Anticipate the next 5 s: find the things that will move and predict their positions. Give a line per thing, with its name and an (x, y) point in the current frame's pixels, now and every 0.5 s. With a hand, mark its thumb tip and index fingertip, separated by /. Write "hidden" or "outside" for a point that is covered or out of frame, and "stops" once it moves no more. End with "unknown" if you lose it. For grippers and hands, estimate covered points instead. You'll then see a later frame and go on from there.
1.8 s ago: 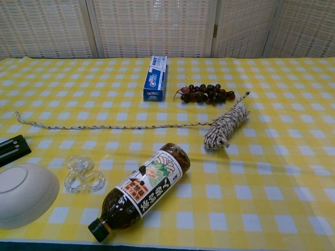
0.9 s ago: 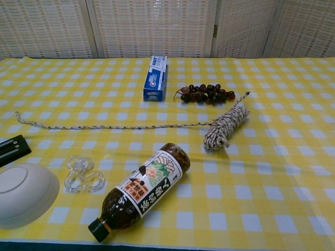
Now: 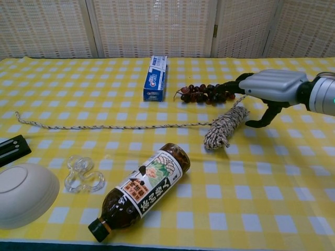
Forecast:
speckled rope bundle: (224, 127) (224, 127) (222, 125) (219, 119) (216, 114) (216, 108) (217, 101) (223, 96) (223, 99) stops
left robot hand: outside outside outside outside outside (45, 118)/(55, 101) (53, 126)/(59, 117) (53, 128)/(57, 121) (53, 129)/(55, 124) stops
right robot hand: (246, 123)/(215, 90) (235, 130)/(212, 112) (232, 128)/(221, 117) (229, 122)/(218, 111) (227, 117)/(216, 105) (227, 111)/(217, 99) (228, 103)/(218, 92) (234, 99)/(226, 88) (234, 102)/(226, 90) stops

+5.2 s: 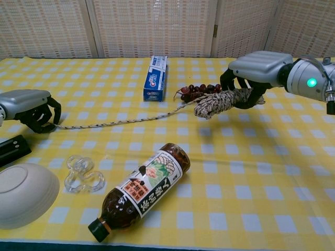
speckled rope bundle: (222, 101) (193, 97) (155, 105) (120, 97) (127, 50) (164, 18) (172, 23) (148, 52) (125, 85) (115, 85) (119, 55)
left robot hand: (54, 127)/(55, 124) (55, 86)/(56, 84) (78, 29)/(78, 25) (96, 11)/(96, 7) (73, 40)/(74, 36) (49, 74)/(50, 70) (47, 81)/(48, 77) (67, 64)/(69, 61) (99, 38)/(100, 35) (112, 26)/(113, 23) (95, 32)/(97, 29)
right robot hand: (233, 105)/(226, 94) (205, 102)/(197, 89) (167, 112)/(161, 98) (130, 107)/(131, 92) (130, 63)/(136, 50) (159, 25)/(170, 14) (170, 29)/(178, 9) (159, 67)/(157, 41) (139, 99)/(134, 76) (123, 99)/(126, 81) (120, 68)/(128, 59)

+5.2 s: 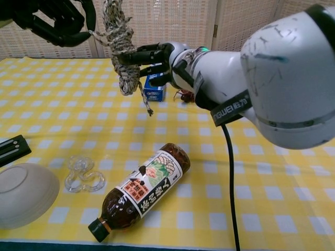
speckled rope bundle: (121, 44) (152, 14) (158, 5) (147, 16) (123, 48) (115, 78) (111, 75) (116, 51) (126, 31) (135, 25) (144, 26)
left robot hand: (90, 34)/(91, 30) (60, 56)/(61, 51) (57, 65)/(57, 61) (67, 61)/(68, 58) (87, 50)/(89, 47) (98, 36)/(99, 33) (105, 33)/(106, 30) (101, 34)/(103, 31) (90, 39)/(92, 35) (84, 52)/(90, 43) (75, 74)/(90, 51)
right robot hand: (118, 58)/(129, 52) (145, 17)/(157, 13) (153, 5)/(162, 0) (145, 22)/(153, 8) (130, 62)/(133, 37) (124, 88)/(126, 68) (114, 84)/(121, 69) (113, 58)/(124, 51) (123, 39)/(135, 33) (132, 32)/(143, 24) (144, 34)/(154, 20)

